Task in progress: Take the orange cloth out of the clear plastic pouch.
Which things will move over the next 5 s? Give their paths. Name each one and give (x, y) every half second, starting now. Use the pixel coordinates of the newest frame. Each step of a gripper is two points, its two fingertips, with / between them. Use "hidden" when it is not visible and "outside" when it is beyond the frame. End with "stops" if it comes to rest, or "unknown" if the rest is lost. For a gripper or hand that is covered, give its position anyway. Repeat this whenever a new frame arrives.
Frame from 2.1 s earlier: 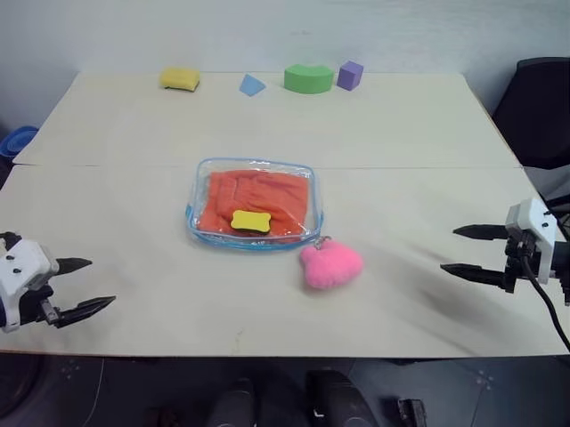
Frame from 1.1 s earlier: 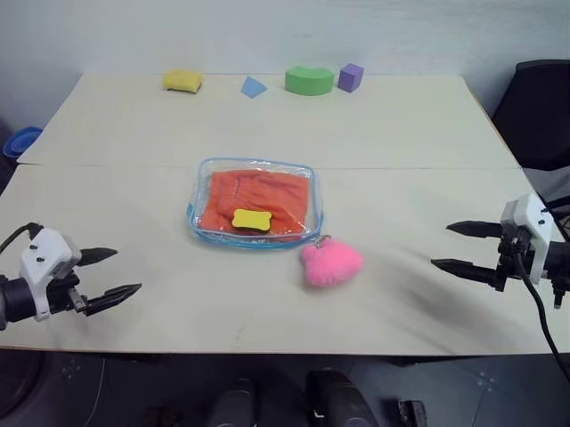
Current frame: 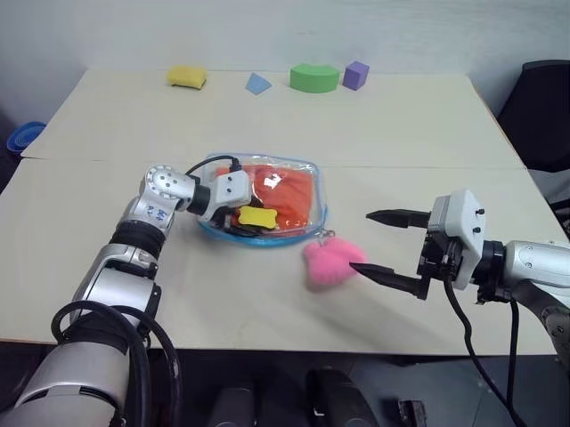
yellow bone-shaped eraser: (257, 218) (218, 201) (56, 253) (40, 274) hidden (46, 274) (46, 274) (46, 274) hidden hidden (46, 274)
clear plastic pouch with blue trim: (261, 200) (255, 195) (262, 194) (262, 194) (262, 194) (265, 197) (273, 218) (273, 236) stops
orange cloth: (262, 198) (255, 194) (262, 194) (262, 194) (262, 194) (265, 197) (271, 217) (273, 236) stops
pink plush keychain: (334, 261) (329, 257) (337, 258) (337, 258) (337, 258) (338, 260) (348, 273) (360, 289) (352, 293) (315, 315) (318, 314)
left gripper: (259, 206)/(263, 233) (223, 195)/(228, 213) (65, 246)/(74, 255) (83, 251)/(92, 266) (196, 212)/(204, 247) (225, 226)/(226, 236) (232, 248)/(232, 255) (228, 263)/(227, 274) (221, 244)/(221, 275) (247, 238)/(247, 270) (275, 262)/(272, 289)
right gripper: (365, 215)/(348, 263) (346, 213)/(338, 264) (326, 223)/(327, 273) (329, 221)/(329, 270) (347, 229)/(341, 276) (359, 238)/(348, 285) (371, 253)/(361, 298) (393, 271)/(379, 308) (373, 282)/(362, 304) (336, 312)/(328, 321) (334, 288)/(330, 302)

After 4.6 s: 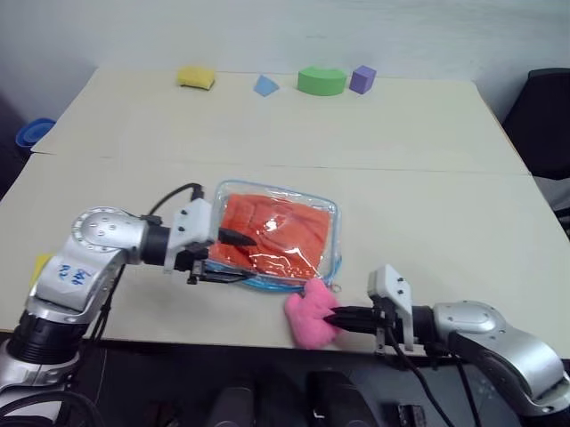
clear plastic pouch with blue trim: (273, 237) (272, 236) (271, 235) (270, 233) (268, 228) (266, 220) (276, 219) (285, 219) (292, 222) (297, 228) (299, 227)
orange cloth: (272, 237) (272, 236) (272, 235) (270, 232) (268, 229) (265, 222) (274, 220) (283, 219) (291, 221) (296, 227) (298, 226)
pink plush keychain: (313, 314) (319, 314) (326, 314) (323, 312) (308, 306) (287, 293) (234, 274) (181, 256) (176, 252) (202, 266) (202, 266)
left gripper: (257, 243)/(256, 275) (280, 267)/(275, 293) (302, 291)/(294, 310) (304, 305)/(299, 314) (289, 295)/(285, 304) (266, 279)/(263, 288) (212, 263)/(210, 272) (159, 247)/(157, 256) (144, 224)/(147, 237) (182, 199)/(188, 222) (236, 225)/(237, 245)
right gripper: (330, 310)/(322, 318) (335, 282)/(332, 298) (339, 255)/(342, 277) (334, 243)/(341, 267) (327, 251)/(333, 263) (320, 254)/(325, 258) (335, 250)/(341, 255) (350, 247)/(356, 252) (365, 243)/(368, 260) (373, 247)/(373, 291) (363, 268)/(361, 314)

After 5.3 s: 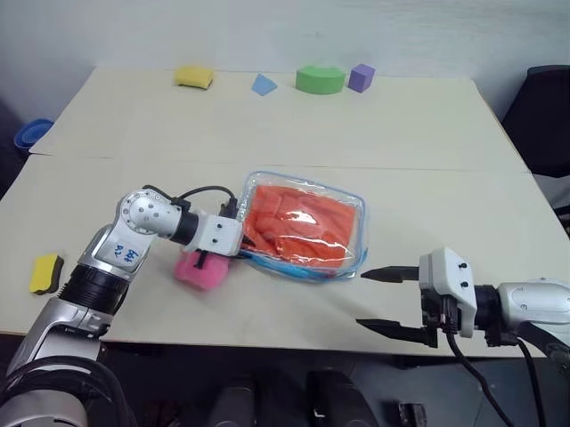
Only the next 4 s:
clear plastic pouch with blue trim: (301, 227) (316, 226) (328, 222) (331, 221) (335, 221) (336, 221) (327, 222) (308, 221) (311, 230)
orange cloth: (299, 226) (313, 225) (323, 222) (328, 220) (332, 219) (345, 247) (381, 293) (442, 251) (427, 225)
pink plush keychain: (202, 266) (223, 267) (236, 271) (240, 271) (245, 267) (248, 263) (238, 265) (216, 281) (222, 290)
left gripper: (255, 244)/(253, 257) (281, 245)/(277, 252) (305, 233)/(303, 238) (311, 230)/(309, 236) (316, 222)/(315, 228) (313, 214)/(312, 219) (293, 220)/(291, 226) (273, 252)/(270, 256) (281, 266)/(280, 271)
right gripper: (360, 275)/(355, 320) (360, 265)/(352, 309) (333, 238)/(331, 258) (330, 238)/(319, 256) (330, 241)/(322, 252) (352, 269)/(349, 277) (408, 310)/(411, 318) (472, 260)/(470, 268) (442, 246)/(436, 254)

